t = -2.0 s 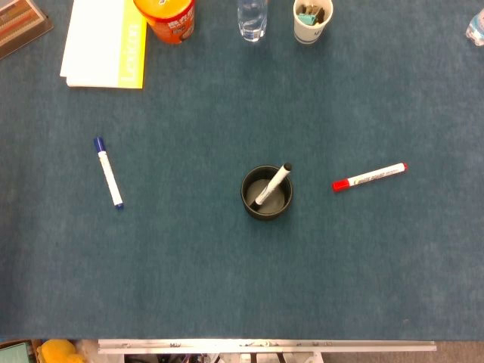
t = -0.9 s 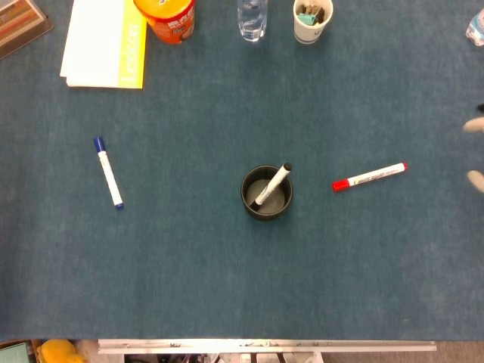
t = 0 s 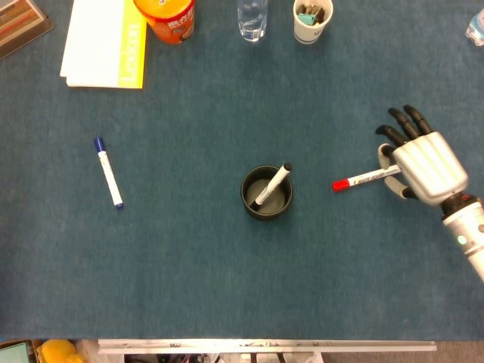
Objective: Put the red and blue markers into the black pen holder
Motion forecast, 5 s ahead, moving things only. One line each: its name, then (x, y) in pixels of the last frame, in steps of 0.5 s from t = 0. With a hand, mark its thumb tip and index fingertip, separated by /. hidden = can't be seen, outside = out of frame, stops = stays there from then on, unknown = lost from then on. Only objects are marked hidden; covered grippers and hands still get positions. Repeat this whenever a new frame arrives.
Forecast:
red-capped white marker: (369, 177) (369, 177) (369, 177) (369, 177) (360, 173) (324, 166) (284, 187) (265, 200) (259, 194) stops
left robot hand: outside outside outside outside outside outside outside outside outside (0, 191)/(1, 140) (51, 190)/(70, 159)
right robot hand: (386, 179)/(385, 166) (365, 185)/(360, 173) (355, 189)/(349, 175) (355, 187)/(349, 177) (348, 183)/(343, 174) (317, 178)/(312, 165) (282, 198)/(275, 184) (262, 209)/(256, 196) (267, 205)/(239, 141) (351, 157)/(331, 106) (425, 141)/(414, 92)

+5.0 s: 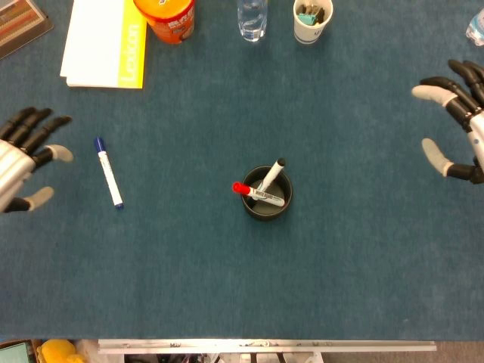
left robot hand: (51, 190)/(70, 159) (84, 194)/(102, 175) (94, 195)/(114, 180) (102, 205)/(122, 193) (108, 203)/(127, 192) (111, 204)/(128, 194) (112, 204)/(127, 196) (114, 205)/(126, 198) (116, 204)/(125, 199) stops
right robot hand: (425, 141)/(414, 92) (436, 142)/(427, 92) (438, 143)/(430, 94) (442, 145)/(434, 96) (447, 144)/(440, 95) (452, 144)/(445, 96) (456, 144)/(449, 97) (460, 144)/(454, 97) (466, 144)/(460, 96) (471, 143)/(466, 95) (474, 142)/(470, 95)

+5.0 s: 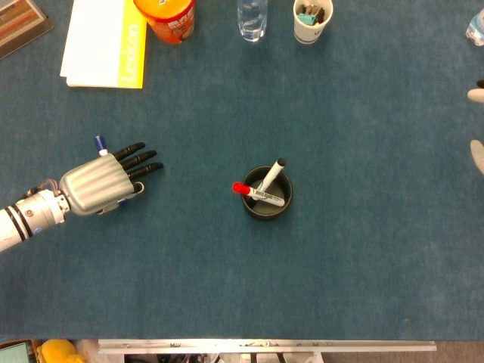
blue-capped white marker: (110, 171) (113, 169) (116, 171) (141, 179) (175, 191) (206, 196) (234, 186) (254, 187) (268, 191) (266, 187) (270, 189)
left robot hand: (118, 203)/(126, 197) (119, 200)/(127, 194) (123, 197)/(130, 187) (147, 197)/(150, 184) (177, 201)/(179, 185) (208, 200)/(210, 183) (237, 189)/(237, 171) (257, 184)/(258, 167) (273, 188)/(275, 172) (268, 183)/(275, 166) (222, 184)/(244, 119)
right robot hand: (474, 142)/(470, 95) (476, 141)/(472, 93) (467, 139)/(463, 92) (462, 136)/(457, 88) (464, 132)/(459, 85) (462, 130)/(457, 82) (459, 128)/(454, 80) (462, 125)/(458, 77) (470, 123)/(466, 75) (471, 122)/(467, 74) (481, 122)/(479, 74)

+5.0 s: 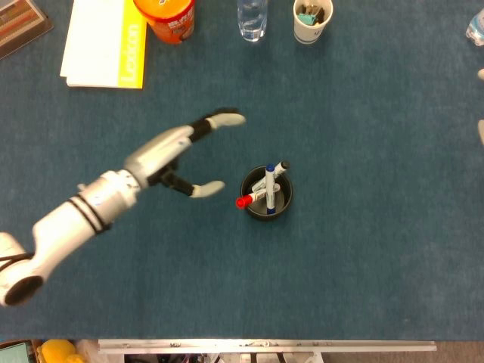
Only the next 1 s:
left robot hand: (222, 184)/(244, 119) (110, 161)/(116, 101) (20, 178)/(18, 119)

